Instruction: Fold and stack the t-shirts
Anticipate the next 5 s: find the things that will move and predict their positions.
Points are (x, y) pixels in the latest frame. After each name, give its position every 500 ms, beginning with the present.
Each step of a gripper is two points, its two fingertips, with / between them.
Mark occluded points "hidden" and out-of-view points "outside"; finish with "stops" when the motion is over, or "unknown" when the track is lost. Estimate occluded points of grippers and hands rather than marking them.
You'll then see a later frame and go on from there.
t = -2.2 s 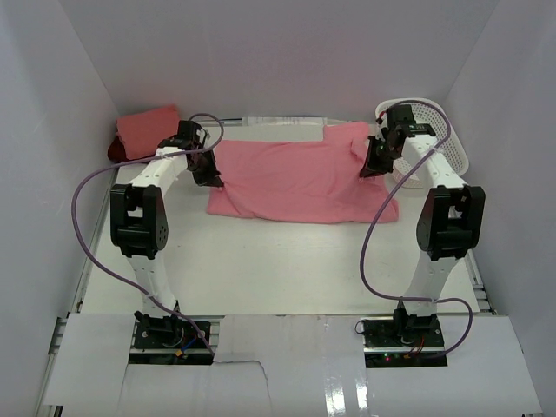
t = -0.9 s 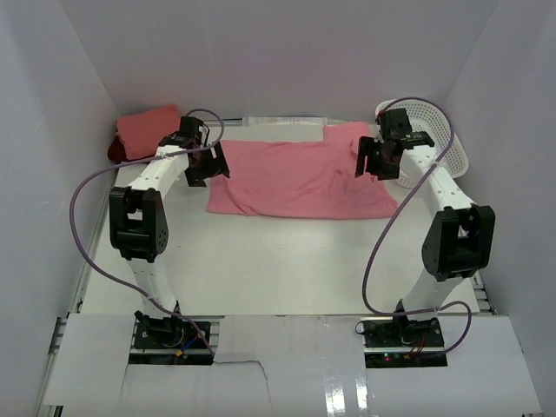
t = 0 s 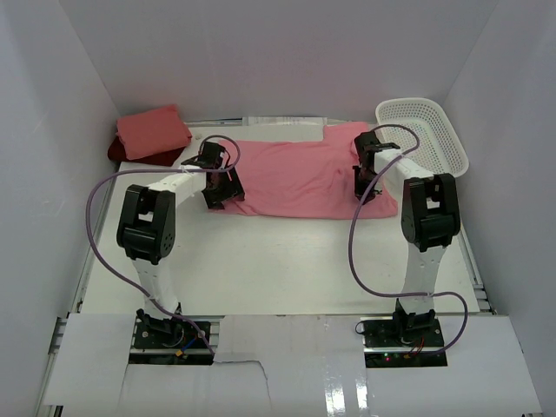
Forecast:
pink t-shirt: (303, 176) (302, 189) (305, 200) (305, 202) (305, 202) (305, 202) (301, 205) (297, 216) (293, 230) (289, 232) (289, 232)
robot's left gripper: (224, 207)/(242, 198) (196, 228)/(214, 216) (192, 234)/(211, 222) (204, 198)/(217, 191) (222, 190)/(233, 185) (224, 200)/(227, 200) (216, 212)/(216, 212) (210, 228)/(212, 227) (201, 248)/(210, 245) (190, 197)/(212, 190) (200, 184)/(219, 177)
robot's right gripper: (363, 203)/(363, 203) (368, 222)/(368, 222) (368, 239)/(368, 239) (369, 237)/(369, 237) (368, 235)/(368, 235) (367, 234)/(367, 234) (366, 240)/(366, 240) (364, 255)/(364, 255) (368, 273)/(368, 273) (349, 198)/(360, 198) (337, 163)/(354, 164)

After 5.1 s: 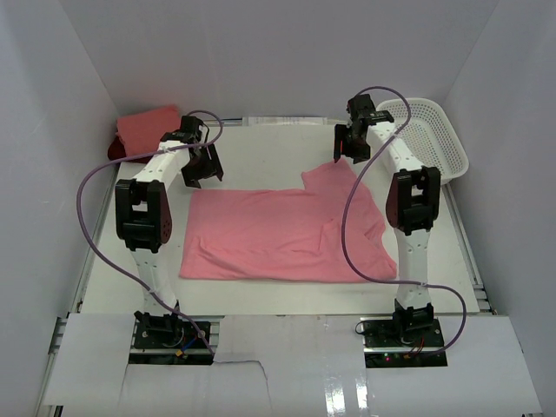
robot's left gripper: (200, 186)/(220, 179) (200, 183)/(219, 176) (200, 182)/(219, 175) (200, 185)/(219, 179) (197, 190)/(216, 184) (191, 195)/(205, 190) (195, 190)/(195, 190) (195, 190)/(195, 190) (193, 187)/(193, 187) (189, 197)/(189, 197) (189, 194)/(189, 194)
robot's right gripper: (336, 161)/(353, 162) (330, 163)/(345, 163) (332, 159)/(345, 159) (339, 160)/(343, 160) (342, 160)/(342, 160) (342, 160)/(342, 160) (342, 160)/(342, 160) (345, 150)/(345, 150) (348, 144)/(348, 144) (356, 166)/(356, 166) (362, 179)/(362, 179)

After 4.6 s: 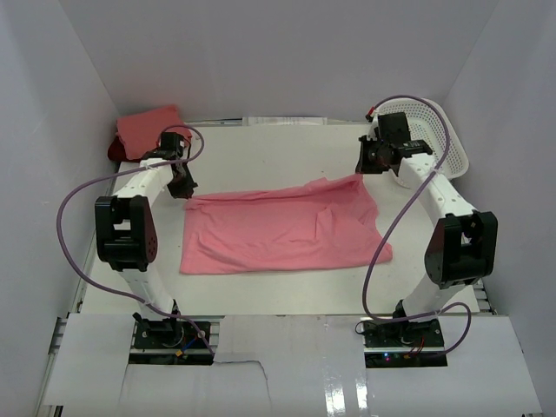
pink t-shirt: (287, 228) (286, 231) (287, 237) stops
robot's left gripper: (189, 196)/(189, 196) (189, 193)/(189, 193) (189, 213)/(189, 213) (189, 219)/(189, 219) (191, 232)/(191, 232) (176, 236)/(195, 229) (187, 209)/(204, 202) (194, 213)/(211, 206) stops
robot's right gripper: (358, 170)/(358, 170) (363, 181)/(363, 181) (367, 195)/(367, 195) (371, 211)/(371, 211) (378, 225)/(378, 225) (377, 232)/(389, 234) (344, 218)/(353, 219) (323, 218)/(329, 219) (321, 221)/(327, 221) (328, 225)/(329, 225) (325, 241)/(325, 241)

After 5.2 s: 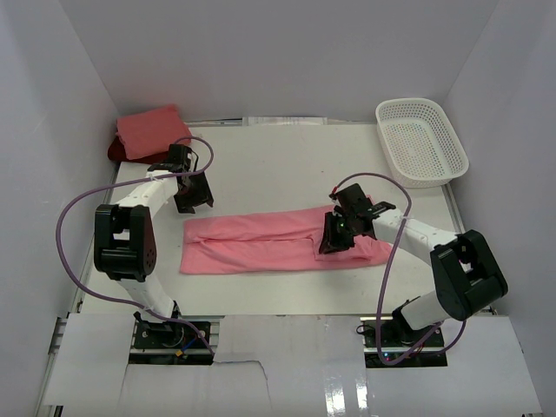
pink t-shirt: (290, 240) (290, 240) (290, 240) (289, 237) (280, 218) (284, 203) (292, 202) stops
robot's left gripper: (195, 211)/(212, 205) (198, 212)/(215, 207) (215, 212)/(215, 212) (217, 229)/(217, 229) (217, 244)/(217, 244) (236, 268)/(236, 268) (256, 285)/(256, 285) (273, 306)/(273, 306) (268, 247)/(273, 246) (256, 226)/(263, 225) (259, 229)/(269, 229)
robot's right gripper: (320, 251)/(323, 251) (321, 239)/(325, 239) (339, 247)/(339, 247) (342, 249)/(342, 249) (333, 197)/(333, 197) (326, 167)/(326, 167) (331, 161)/(331, 161) (329, 155)/(329, 155) (322, 140)/(330, 140) (305, 213)/(315, 211) (302, 253)/(315, 250)

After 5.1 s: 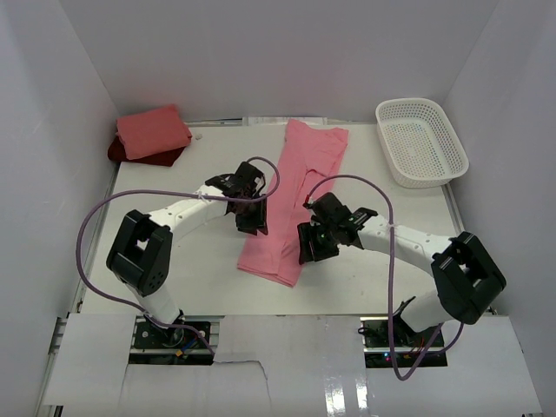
pink t-shirt: (295, 202) (295, 202) (296, 204) (302, 217) (305, 225) (304, 227) (304, 227) (304, 228) (304, 228) (304, 224) (305, 211)
robot's left gripper: (257, 233)/(267, 232) (248, 251)/(257, 251) (247, 257)/(249, 257) (271, 279)/(271, 279) (268, 300)/(268, 300) (277, 286)/(277, 286) (261, 297)/(279, 294) (262, 309)/(279, 306) (272, 312)/(272, 312) (276, 295)/(276, 295) (278, 258)/(278, 258)
robot's right gripper: (300, 261)/(314, 258) (293, 269)/(304, 267) (297, 272)/(297, 272) (313, 287)/(313, 287) (326, 298)/(326, 298) (327, 294)/(327, 294) (326, 300)/(335, 299) (324, 309)/(333, 309) (326, 310)/(326, 310) (323, 298)/(323, 298) (327, 268)/(327, 268)

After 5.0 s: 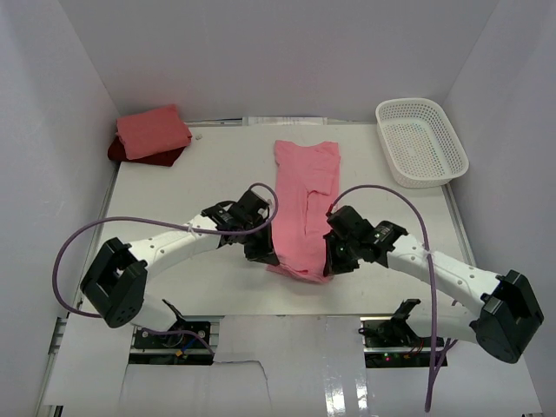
pink t-shirt: (305, 212) (305, 203) (305, 200) (305, 198) (306, 195) (306, 194) (306, 194) (306, 194) (305, 193) (298, 189) (294, 191)
robot's left gripper: (278, 263)/(278, 263) (284, 230)/(284, 230) (282, 210)/(282, 210) (285, 205)/(285, 205) (285, 195)/(285, 195) (272, 186)/(294, 180) (272, 204)/(287, 200) (297, 228)/(297, 228) (295, 236)/(295, 236) (292, 234)/(292, 234) (287, 241)/(287, 241)
robot's right gripper: (325, 273)/(325, 273) (332, 236)/(332, 236) (331, 220)/(331, 220) (333, 209)/(333, 209) (335, 201)/(335, 201) (334, 185)/(343, 184) (319, 210)/(320, 210) (304, 216)/(304, 216) (303, 219)/(303, 219) (297, 200)/(297, 200) (306, 121)/(308, 121)

